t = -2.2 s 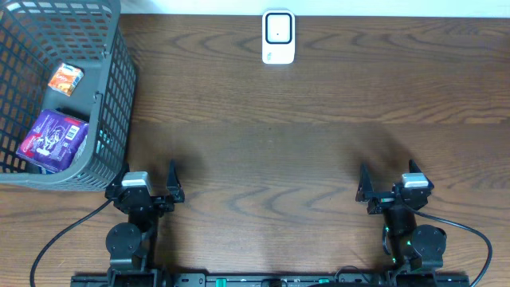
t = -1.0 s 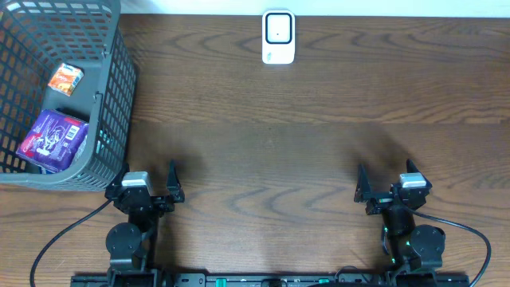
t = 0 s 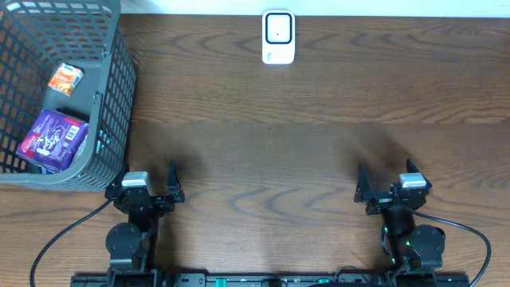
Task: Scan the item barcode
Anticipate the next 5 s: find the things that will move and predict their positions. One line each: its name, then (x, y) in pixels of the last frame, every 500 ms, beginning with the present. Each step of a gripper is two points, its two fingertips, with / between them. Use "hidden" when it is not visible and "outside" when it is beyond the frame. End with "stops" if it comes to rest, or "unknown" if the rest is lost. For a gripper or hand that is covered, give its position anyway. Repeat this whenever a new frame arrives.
left gripper: (126, 162)/(172, 159) (126, 162)/(172, 159) (126, 162)/(172, 159) (126, 162)/(172, 159) (130, 159)/(177, 160) (141, 151)/(188, 161) (153, 139)/(199, 158) (149, 104)/(199, 125) (112, 58)/(160, 85) (60, 16)/(100, 54) (28, 76)/(57, 81)

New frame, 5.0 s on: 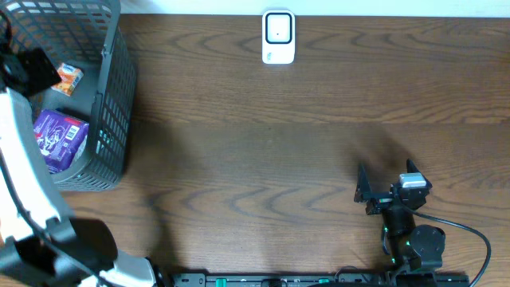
purple packet: (53, 140) (53, 140) (53, 140) (53, 140) (53, 140) (40, 88) (64, 21) (234, 47) (288, 113) (294, 120) (300, 127)
left gripper: (28, 76)/(57, 81) (44, 118)/(76, 113) (48, 143)/(79, 139) (49, 145)/(77, 143) (51, 144)/(74, 142) (36, 94)/(58, 97) (56, 28)/(75, 41) (229, 43)/(234, 65) (288, 108)/(295, 121) (194, 74)/(210, 94) (100, 40)/(124, 66)

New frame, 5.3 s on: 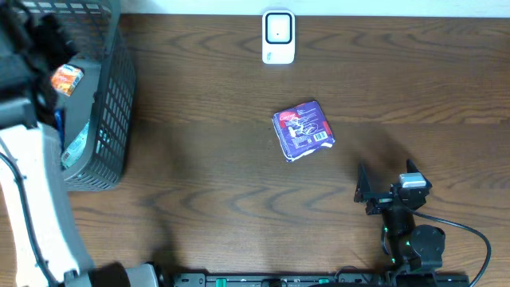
light teal pouch: (76, 147) (76, 147) (76, 147) (76, 147) (76, 146) (76, 143) (77, 138) (77, 138) (77, 138) (77, 138) (59, 97)
left gripper: (44, 20)/(73, 49) (49, 72)/(78, 86) (55, 124)/(83, 123) (63, 147)/(84, 140) (68, 148)/(82, 143) (66, 137)/(77, 133) (39, 91)/(60, 84) (44, 97)/(68, 89) (60, 131)/(80, 125) (72, 142)/(83, 139) (55, 101)/(65, 102)

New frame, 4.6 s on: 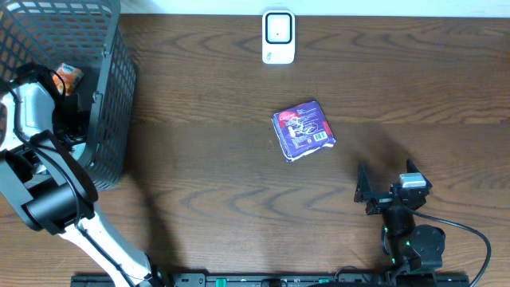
light teal pouch: (77, 138) (57, 90) (36, 43) (109, 19) (259, 40) (313, 74) (342, 114) stops
left gripper: (73, 142)/(82, 139) (52, 95)/(63, 97) (31, 48)/(43, 55) (99, 19)/(104, 33) (257, 41)/(260, 51) (315, 73)/(316, 82) (337, 85)/(340, 105) (314, 56)/(319, 78) (99, 11)/(114, 39) (67, 56)/(87, 72) (50, 108)/(73, 110)

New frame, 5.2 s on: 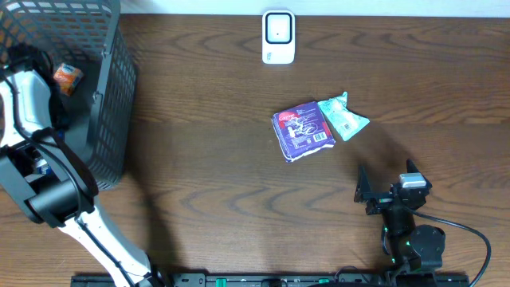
long blue snack pack: (51, 142) (51, 142) (51, 142) (51, 142) (57, 105) (92, 56) (145, 66) (206, 110) (245, 131) (250, 132) (250, 132)
left gripper: (41, 132)/(67, 128) (41, 136)/(67, 131) (43, 139)/(66, 136) (48, 139)/(61, 136) (46, 100)/(61, 95) (79, 50)/(88, 60) (136, 56)/(142, 72) (201, 100)/(210, 106) (235, 120)/(257, 115) (223, 59)/(234, 81) (76, 25)/(96, 48)

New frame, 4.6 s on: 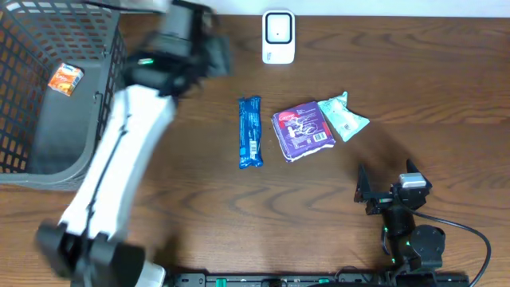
small orange packet: (66, 79) (66, 79) hidden hidden hidden hidden hidden hidden (18, 10) (122, 54) (229, 107)
left gripper: (219, 44)/(227, 73) (40, 20)/(64, 41) (51, 48)/(75, 57) (62, 76)/(85, 72) (63, 83)/(85, 77) (63, 85)/(82, 79) (62, 87)/(79, 82) (40, 56)/(56, 53) (11, 16)/(29, 18) (114, 58)/(131, 57) (222, 108)/(237, 103)

